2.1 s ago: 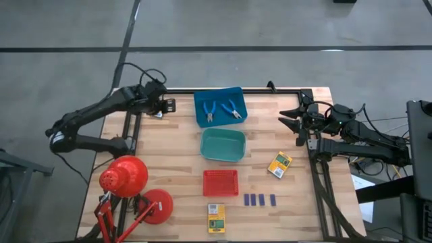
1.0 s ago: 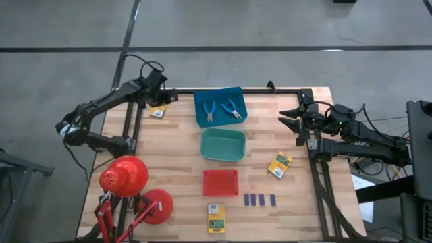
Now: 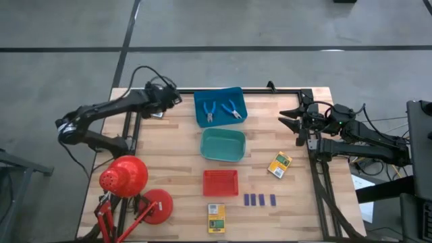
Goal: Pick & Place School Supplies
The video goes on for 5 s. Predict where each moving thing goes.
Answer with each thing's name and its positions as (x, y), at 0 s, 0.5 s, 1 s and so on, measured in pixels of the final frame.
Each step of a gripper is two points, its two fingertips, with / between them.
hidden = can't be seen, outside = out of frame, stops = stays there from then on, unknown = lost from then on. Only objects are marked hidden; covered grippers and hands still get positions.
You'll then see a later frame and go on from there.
yellow crayon box: (159, 109) (159, 109) (159, 109) (159, 109) (159, 109) (159, 109) (163, 112) (168, 116) (171, 121) (170, 135) (169, 149)
robot's left gripper: (163, 103)/(167, 101) (163, 109)/(166, 108) (156, 111)/(159, 109) (158, 112)/(161, 110) (158, 115)/(161, 113) (160, 107)/(163, 105) (158, 110)/(160, 109) (165, 114)/(167, 113) (175, 127)/(178, 126) (180, 150)/(182, 150) (169, 167)/(171, 167)

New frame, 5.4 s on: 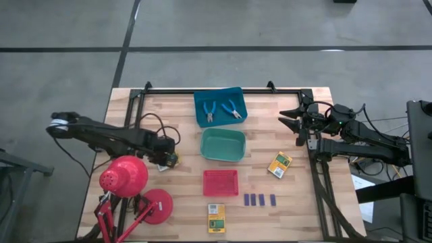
robot's left gripper: (164, 164)/(167, 165) (176, 150)/(179, 151) (181, 148)/(186, 150) (178, 150)/(181, 153) (177, 145)/(180, 147) (179, 149)/(182, 151) (181, 149)/(184, 151) (179, 151)/(181, 153) (176, 155)/(178, 157) (178, 154)/(179, 156) (185, 149)/(187, 152)

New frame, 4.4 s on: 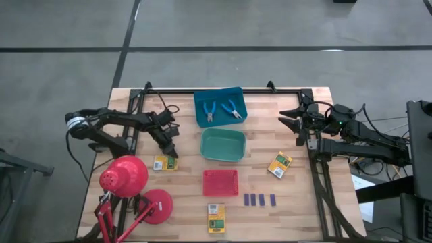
robot's left gripper: (176, 155)/(178, 158) (185, 150)/(186, 153) (183, 147)/(188, 149) (173, 147)/(180, 149) (177, 155)/(184, 156) (174, 161)/(181, 162) (174, 157)/(181, 159) (174, 162)/(181, 163) (174, 164)/(181, 165) (172, 164)/(179, 166) (173, 165)/(174, 165)

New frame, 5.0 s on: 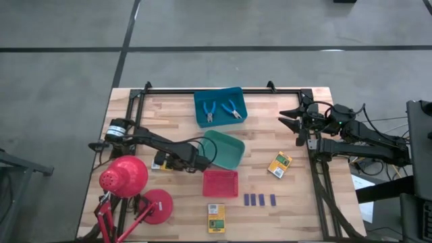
yellow crayon box: (164, 163) (165, 161) hidden hidden (204, 126) (213, 134) (220, 144) (221, 149) (222, 152) (225, 153) (227, 155)
robot's left gripper: (173, 165)/(174, 165) (173, 164)/(173, 165) (171, 156)/(171, 156) (176, 137)/(176, 137) (190, 128)/(190, 129) (209, 135)/(209, 135) (217, 147)/(217, 147) (218, 151)/(218, 151) (215, 150)/(218, 153) (217, 147)/(220, 151) (221, 138)/(223, 144)

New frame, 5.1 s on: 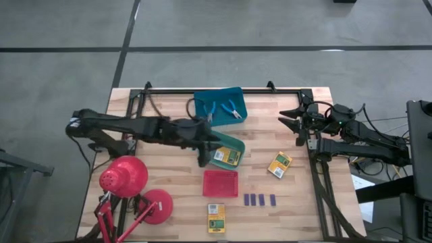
robot's left gripper: (219, 136)/(220, 142) (199, 131)/(200, 137) (184, 133)/(185, 140) (165, 124)/(166, 130) (155, 120)/(155, 126) stops

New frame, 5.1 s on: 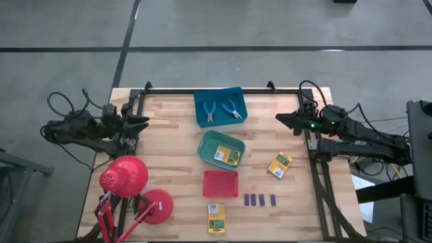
robot's right gripper: (276, 116)/(276, 115) (281, 117)/(283, 117) (275, 132)/(275, 132) (282, 129)/(283, 129) (286, 133)/(287, 132) (283, 133)/(286, 132) (282, 144)/(285, 143) (280, 145)/(285, 146) (280, 147)/(286, 146) (279, 150)/(285, 148) (279, 153)/(285, 151)

